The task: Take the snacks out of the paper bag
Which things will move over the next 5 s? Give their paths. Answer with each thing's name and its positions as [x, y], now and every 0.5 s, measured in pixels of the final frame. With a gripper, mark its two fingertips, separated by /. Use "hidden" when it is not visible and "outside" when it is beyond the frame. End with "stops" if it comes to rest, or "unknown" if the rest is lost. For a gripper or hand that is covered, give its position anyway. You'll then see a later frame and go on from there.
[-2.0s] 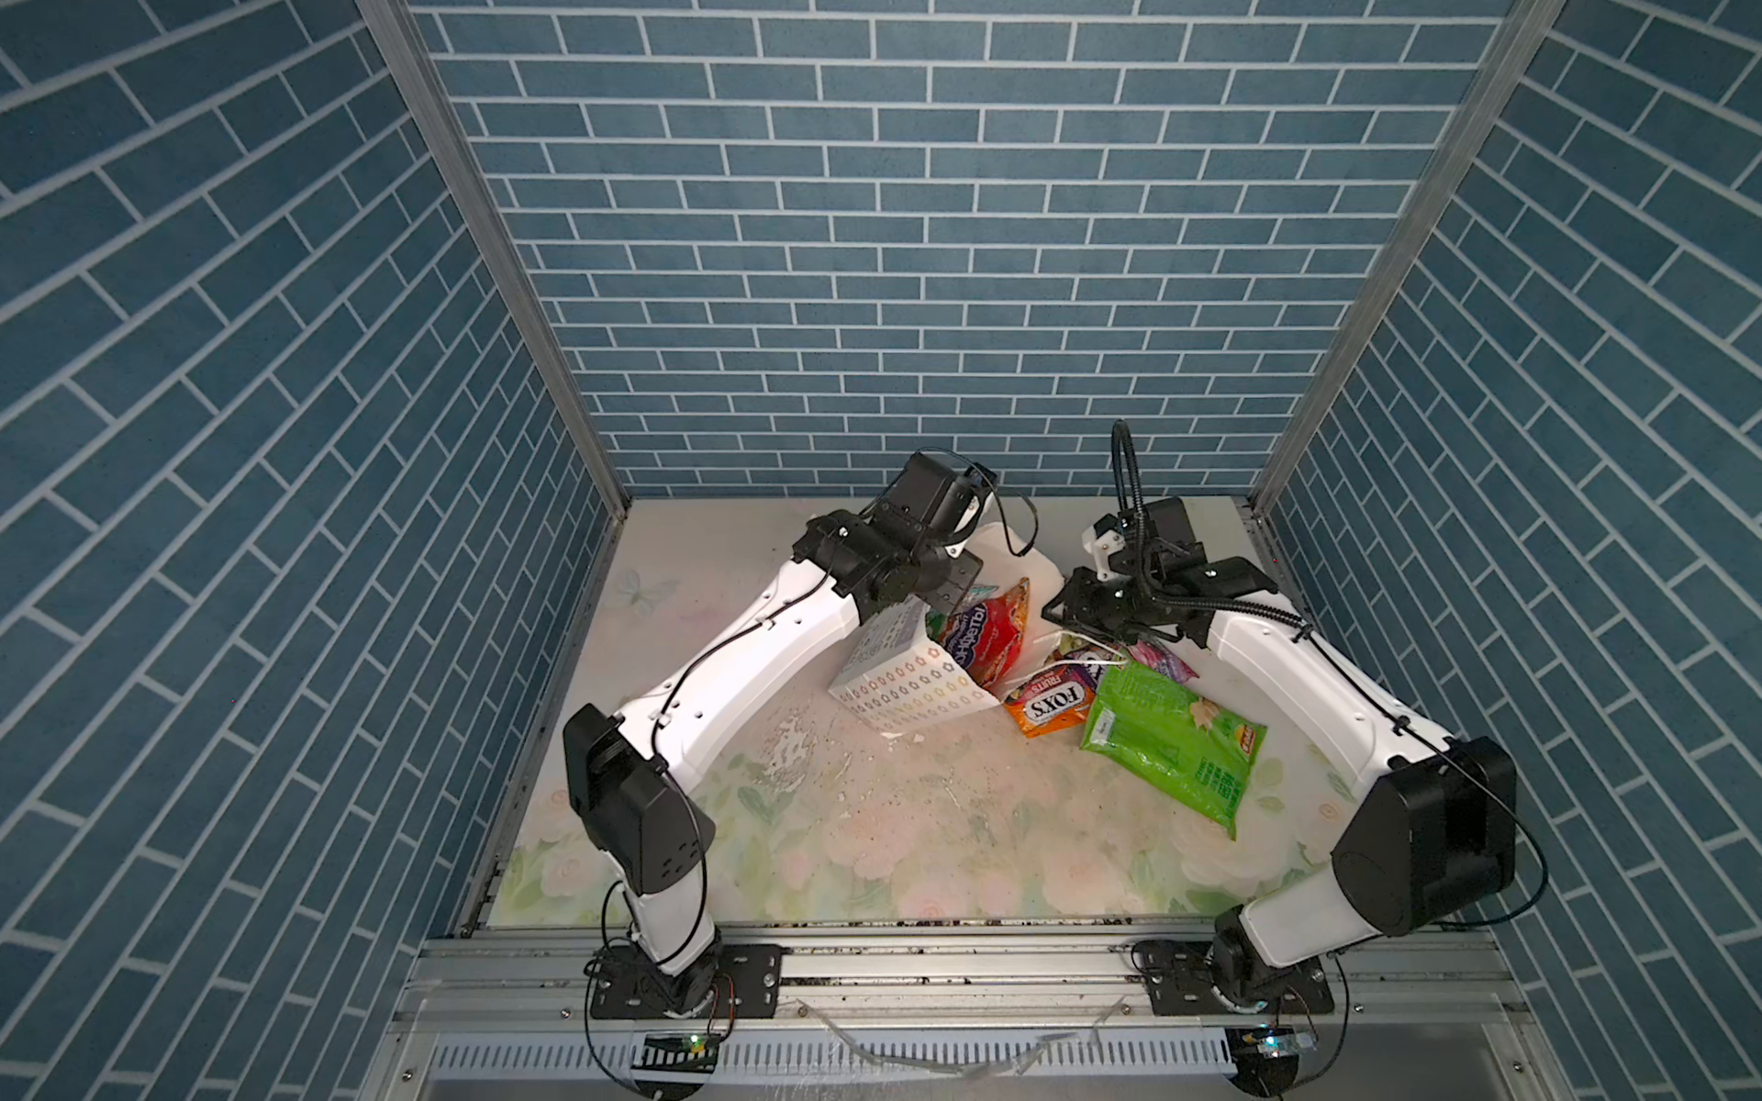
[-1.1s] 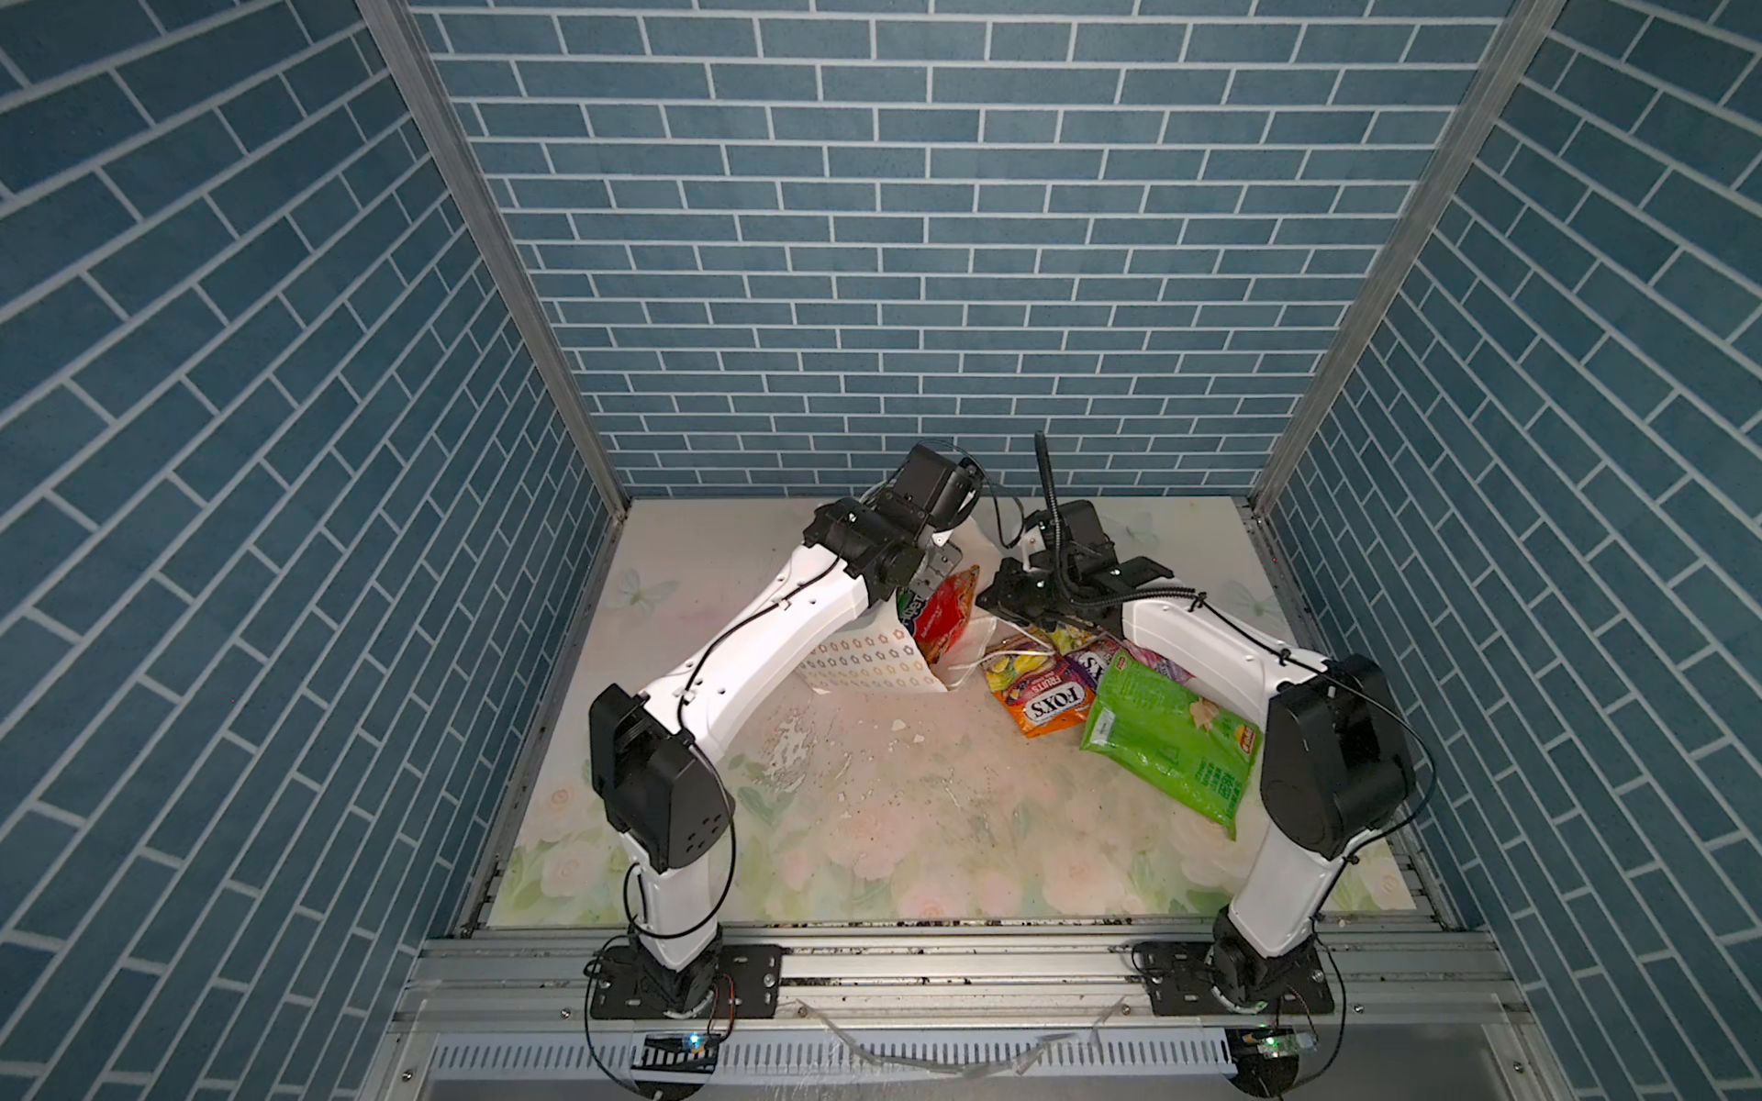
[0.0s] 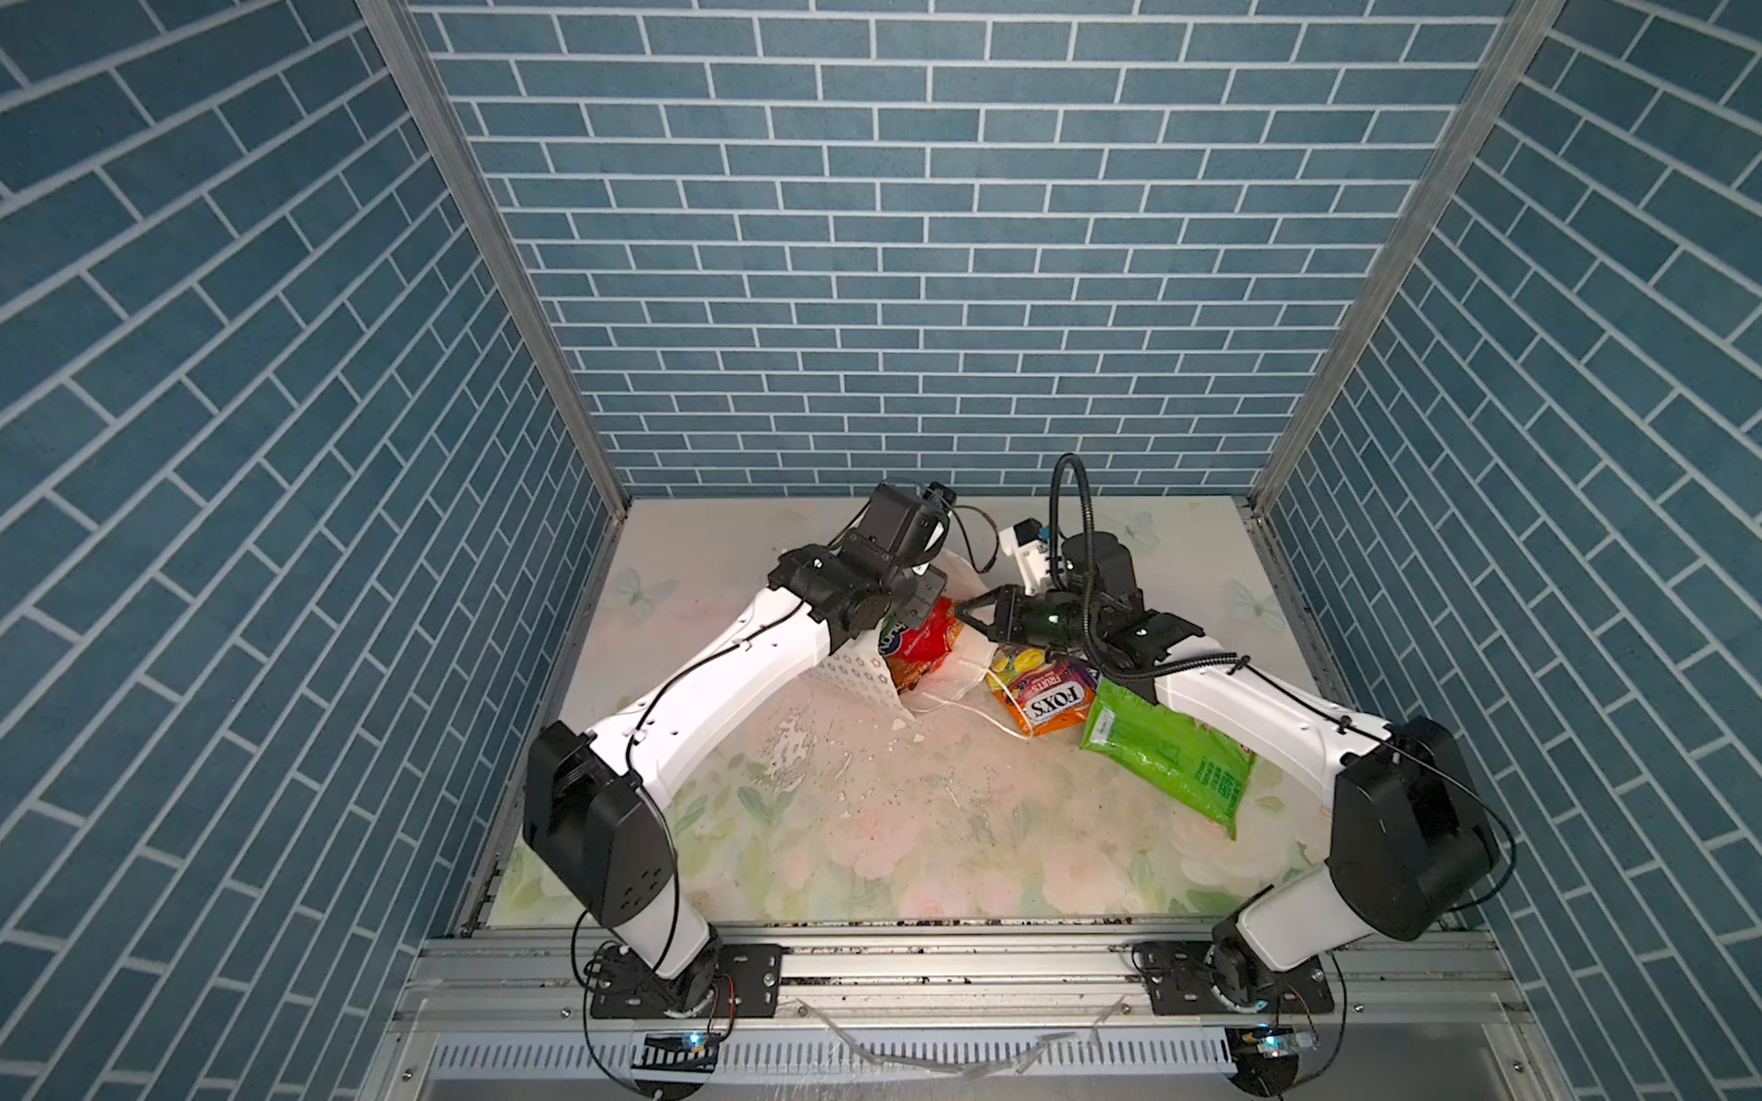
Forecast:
green Fox's candy packet: [889, 630] hidden hidden hidden hidden hidden hidden hidden [919, 622] [934, 633] [934, 634]
robot's right gripper: [956, 612]/[956, 612] [929, 625]/[930, 625] [900, 623]/[910, 628] [890, 624]/[903, 631] [875, 613]/[888, 620] [876, 620]/[876, 620] [891, 628]/[891, 628] [916, 615]/[916, 615] [939, 612]/[939, 612] [968, 614]/[968, 614] [964, 614]/[966, 615]

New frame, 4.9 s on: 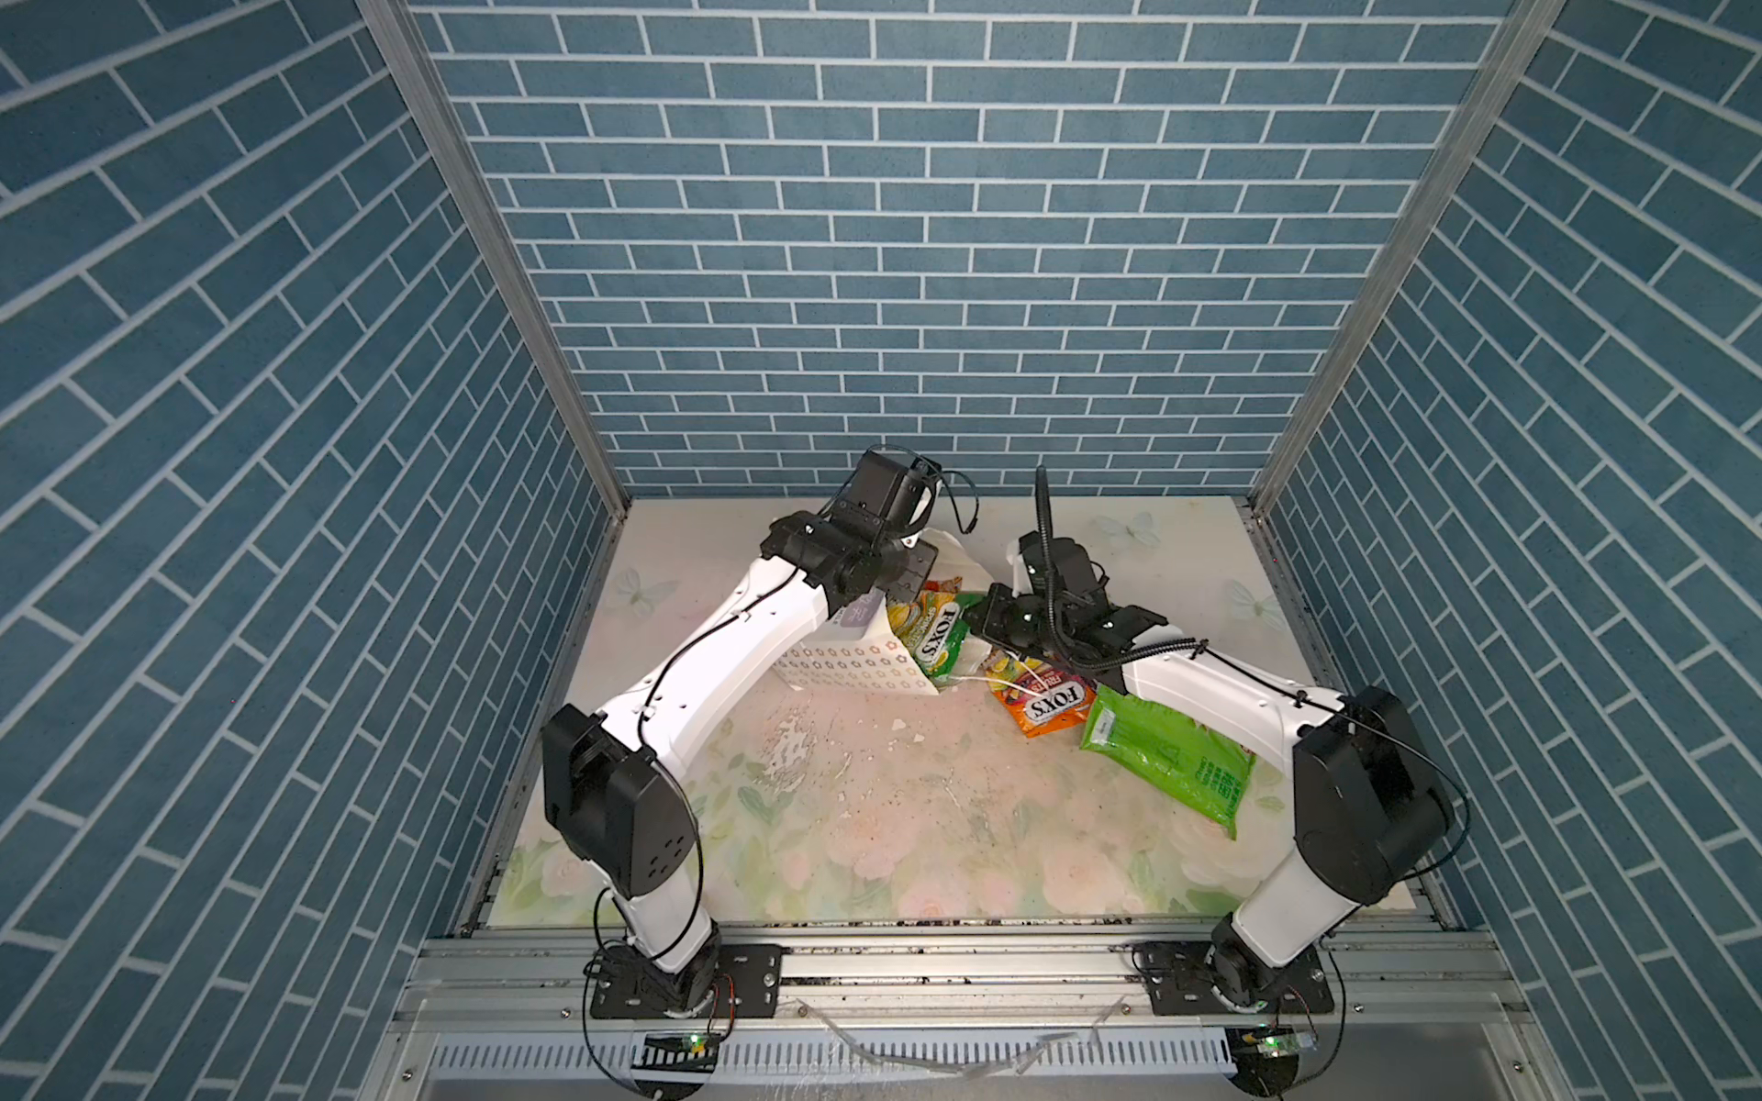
green Fox's candy packet: [936, 633] [928, 636] [922, 639] [926, 633] [944, 617] [960, 603] [1001, 574] [1080, 545] [1094, 549] [1042, 550] [1009, 557]
robot's right gripper: [967, 614]/[967, 614] [949, 616]/[961, 622] [937, 637]/[948, 642] [940, 643]/[940, 643] [961, 607]/[961, 607] [976, 594]/[976, 594] [1002, 562]/[1002, 562] [1102, 508]/[1102, 508] [1093, 540]/[1093, 540] [1019, 532]/[1019, 532] [996, 575]/[996, 575]

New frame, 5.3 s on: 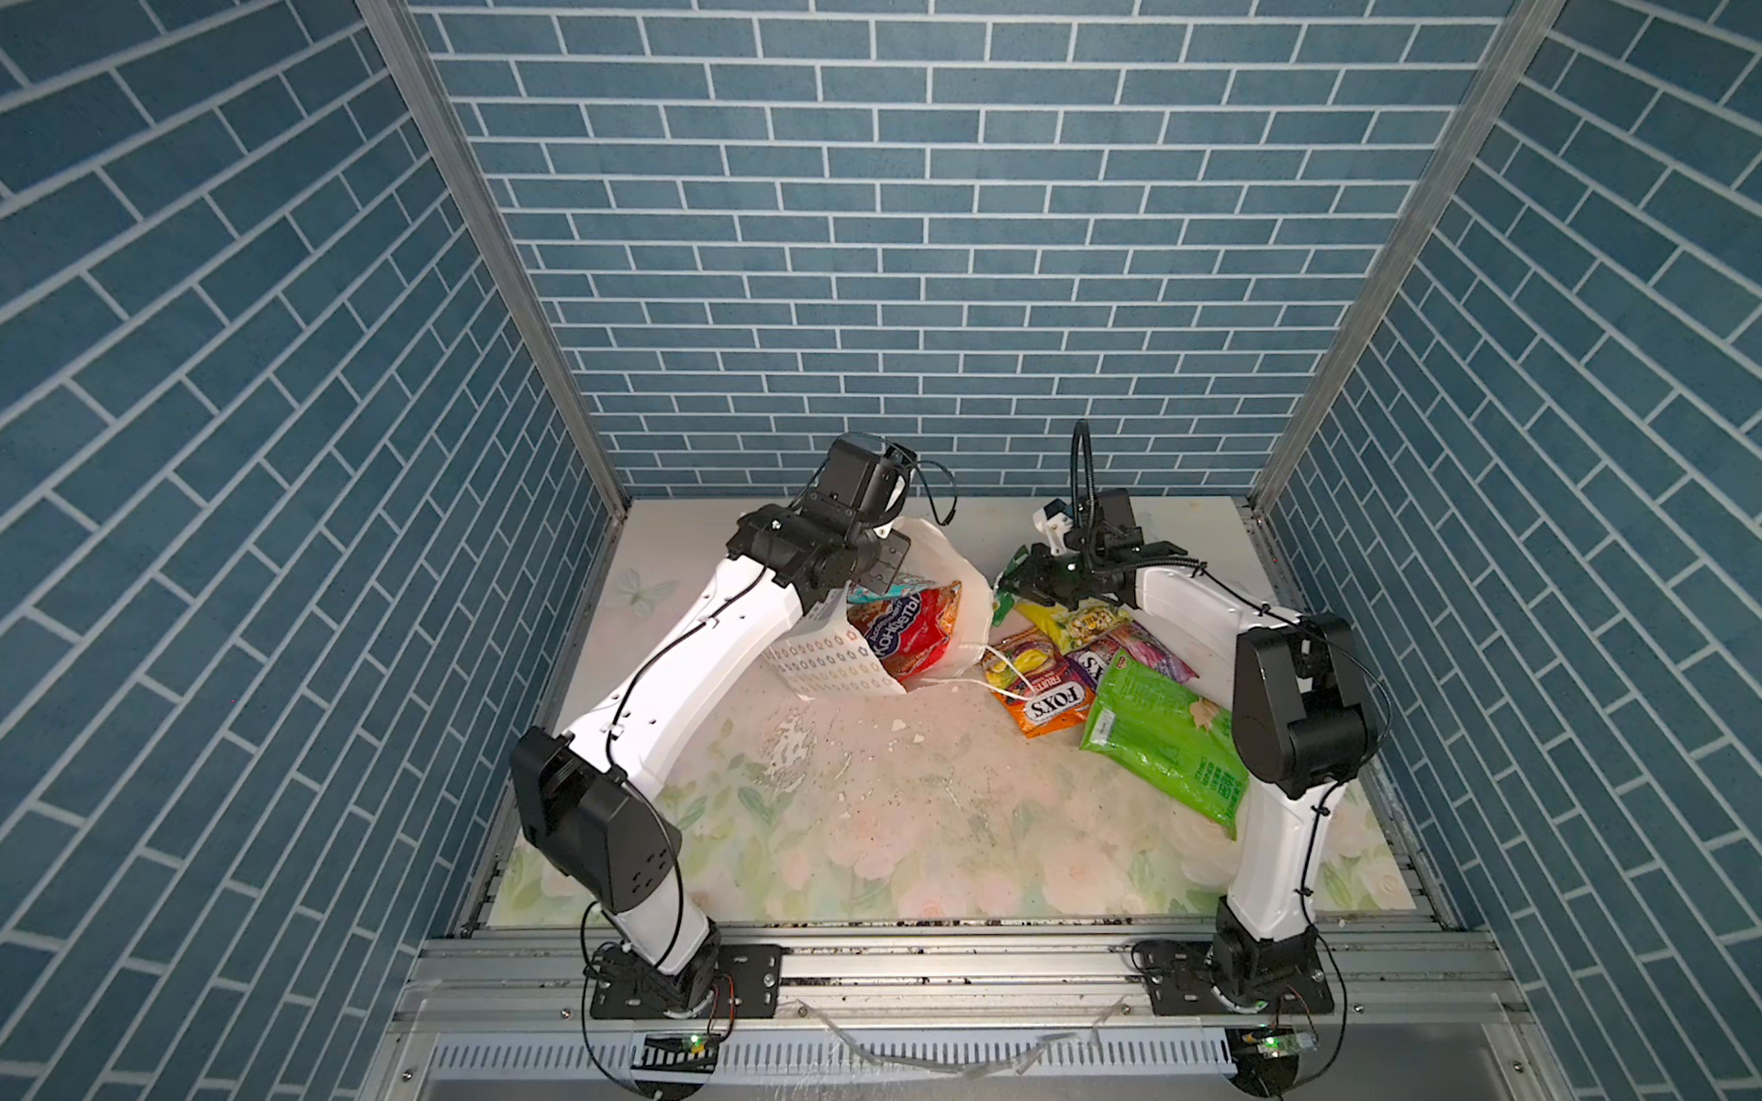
green Fox's candy packet: [1016, 578] [1005, 600] [1000, 604] [996, 607] [991, 611] [986, 614] hidden hidden hidden hidden hidden
robot's left gripper: [874, 542]/[874, 542] [872, 542]/[872, 543] [871, 544]/[872, 544] [871, 546]/[871, 546] [870, 548]/[871, 548] [881, 552]/[881, 552] [908, 547]/[909, 547] [915, 550]/[915, 550] [910, 561]/[910, 561] stops
robot's right gripper: [999, 586]/[999, 586] [993, 607]/[993, 607] [995, 629]/[995, 629] [998, 612]/[998, 612] [1008, 608]/[1017, 611] [1036, 556]/[1044, 559] [973, 579]/[980, 584] [922, 595]/[935, 607] [901, 591]/[916, 608] [888, 580]/[910, 606] [881, 588]/[900, 609]

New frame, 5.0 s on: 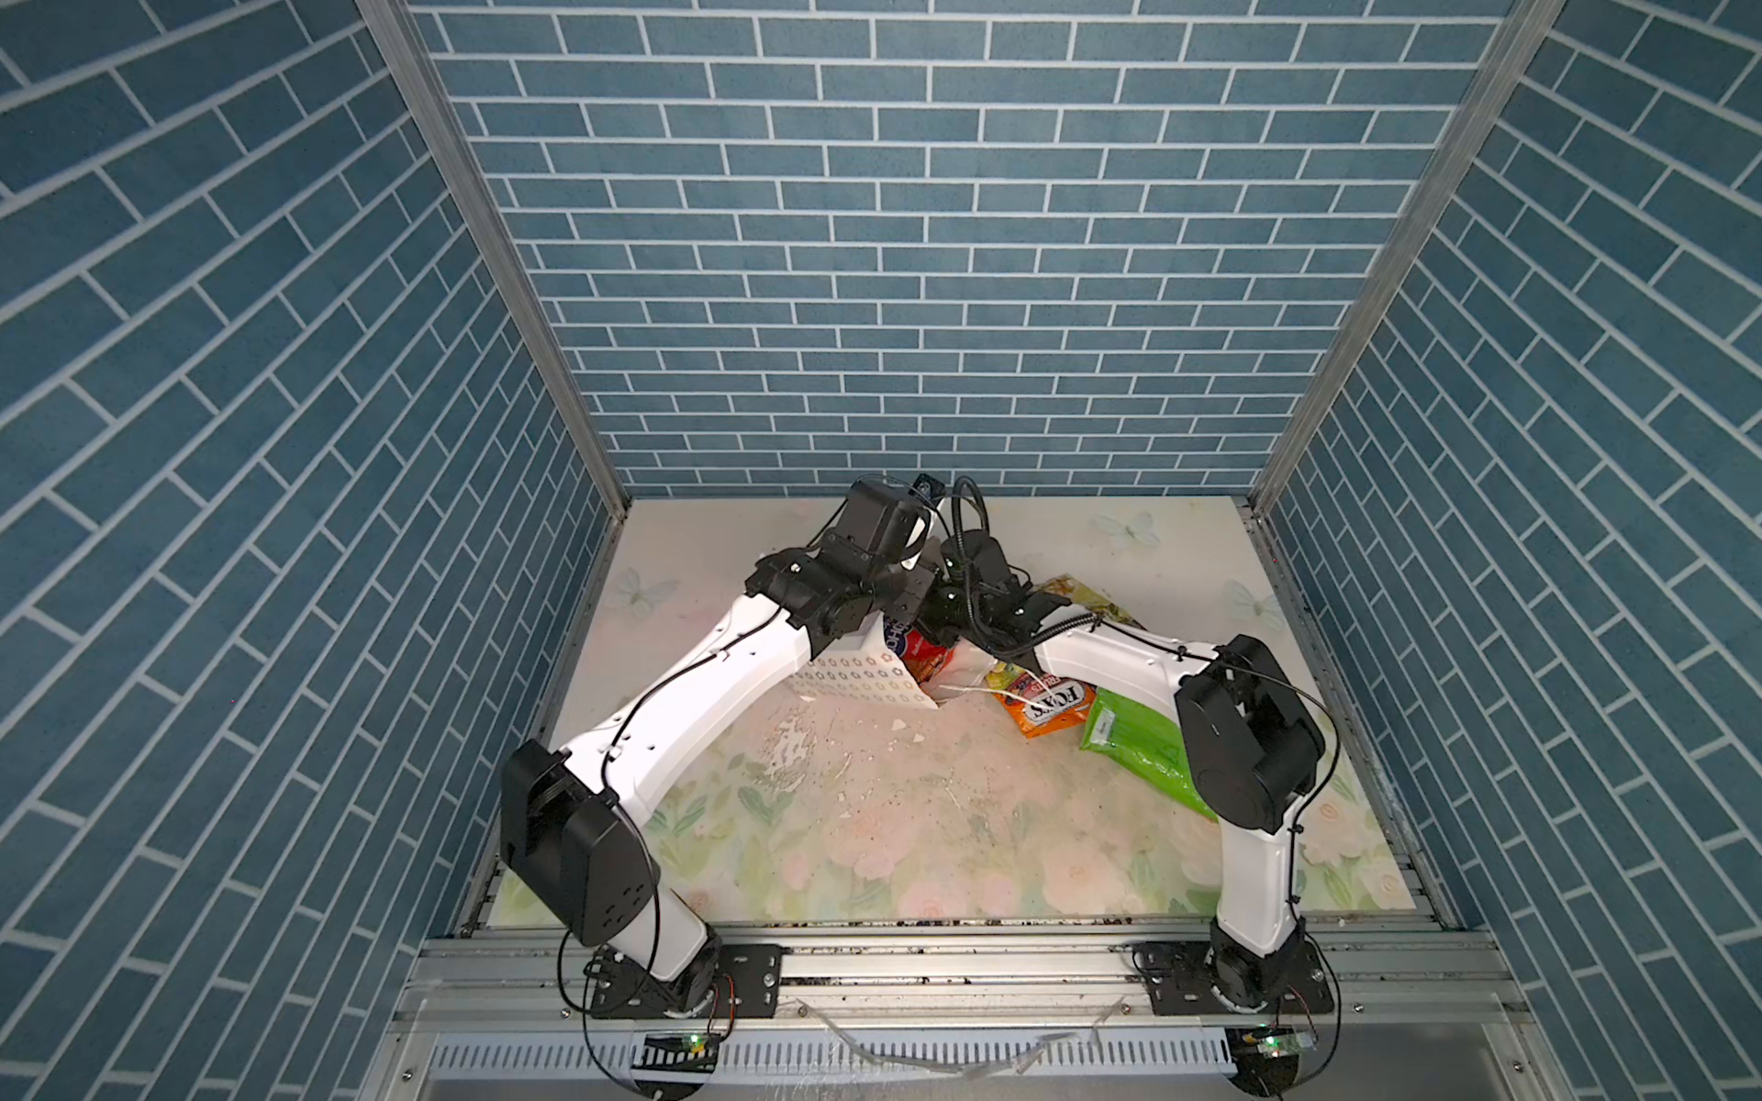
teal Fox's candy packet: hidden hidden hidden hidden [892, 617] [898, 617] [911, 617] [929, 603] [1002, 591] [1062, 609] [1028, 692]
robot's left gripper: [911, 565]/[911, 565] [907, 565]/[907, 565] [902, 562]/[902, 563] [899, 560]/[899, 561] [890, 554]/[890, 554] stops
robot's right gripper: [881, 588]/[900, 609] [882, 596]/[885, 599] [888, 602]/[888, 602] [901, 599]/[901, 599] [913, 588]/[913, 588] [921, 575]/[921, 575] [930, 579]/[930, 579] [943, 574]/[943, 574] [1033, 527]/[1033, 527] [1089, 590]/[1089, 590] [1037, 661]/[1037, 661]

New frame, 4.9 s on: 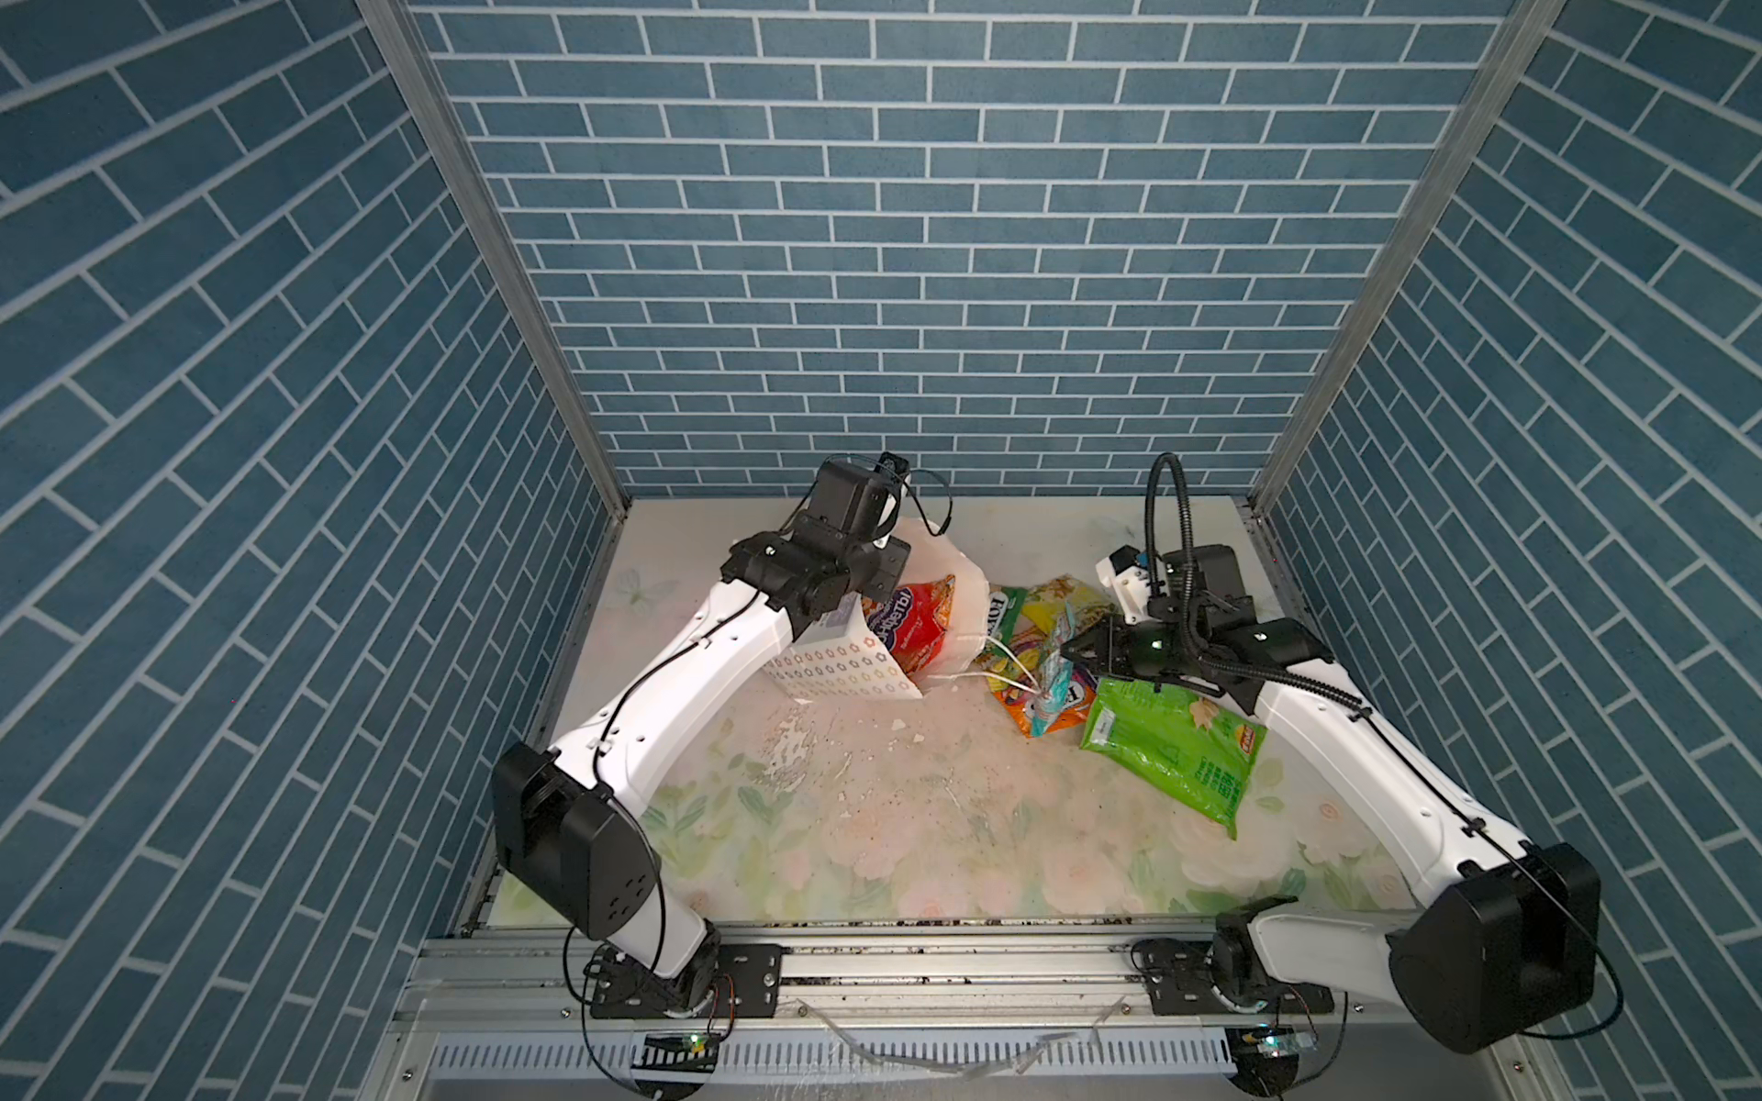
white patterned paper bag: [873, 622] [873, 622] [870, 622] [873, 648] [877, 684] [875, 688] [879, 654] [881, 637] stops
red snack packet: [906, 625] [906, 625] [903, 625] [895, 651] [891, 686] [885, 690] [900, 658] [923, 632] stops
teal Fox's candy packet: [1052, 680] [961, 727] [963, 740] [974, 756] stops
robot's left gripper: [879, 547]/[879, 547] [877, 547]/[878, 548] [875, 549]/[875, 549] [875, 573]/[875, 573] [883, 627]/[883, 627] [877, 653]/[877, 653] [886, 583]/[887, 583] [902, 558]/[902, 558] stops
robot's right gripper: [1062, 651]/[1062, 651] [979, 692]/[979, 692] [1000, 719]/[1000, 719] [1025, 734]/[1041, 737] [1034, 673]/[1051, 677] [1014, 658]/[1026, 661] [1009, 621]/[1021, 624] [971, 596]/[987, 595] [964, 643]/[983, 641] stops

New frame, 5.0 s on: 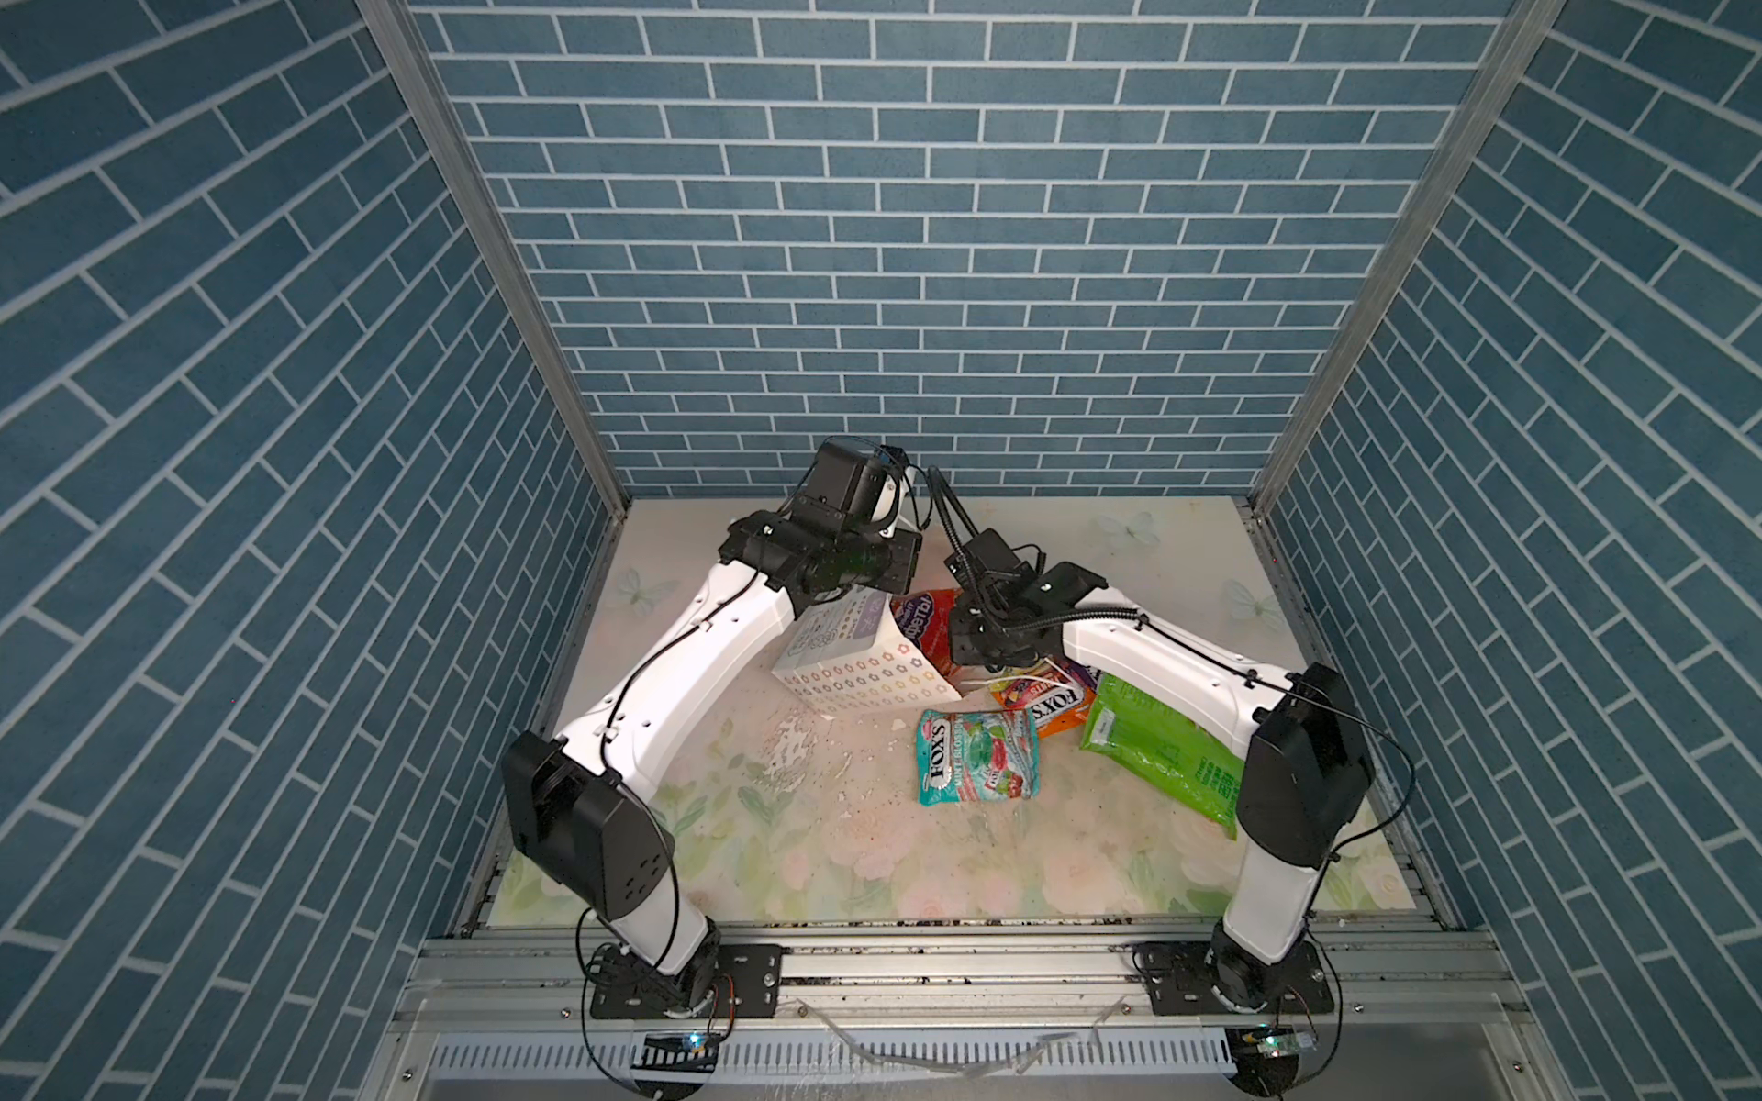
white patterned paper bag: [876, 633] [871, 630] [871, 628] [899, 628] [905, 628] [903, 624] [901, 624] [896, 617] [890, 614] [882, 601] [873, 592]
red snack packet: [922, 630] [918, 626] [911, 619] [909, 608] [911, 608] [907, 603] [907, 603] [902, 588] [895, 571] [881, 551] [870, 542]
robot's left gripper: [907, 555]/[907, 555] [904, 552]/[905, 552] [885, 545]/[885, 545] [854, 540]/[855, 540] [855, 543]/[861, 543] [848, 539]/[864, 542] [837, 511]/[860, 515] [846, 497]/[867, 502] [805, 476]/[829, 480] [782, 487]/[806, 490] [777, 492]/[800, 494]
robot's right gripper: [955, 647]/[977, 646] [955, 644]/[968, 644] [949, 625]/[949, 625] [906, 565]/[906, 565] [909, 567]/[909, 567] [910, 568]/[910, 568] [908, 555]/[908, 555] [905, 545]/[905, 545] [890, 536]/[890, 536] [880, 526]/[880, 526] [867, 511]/[867, 511]

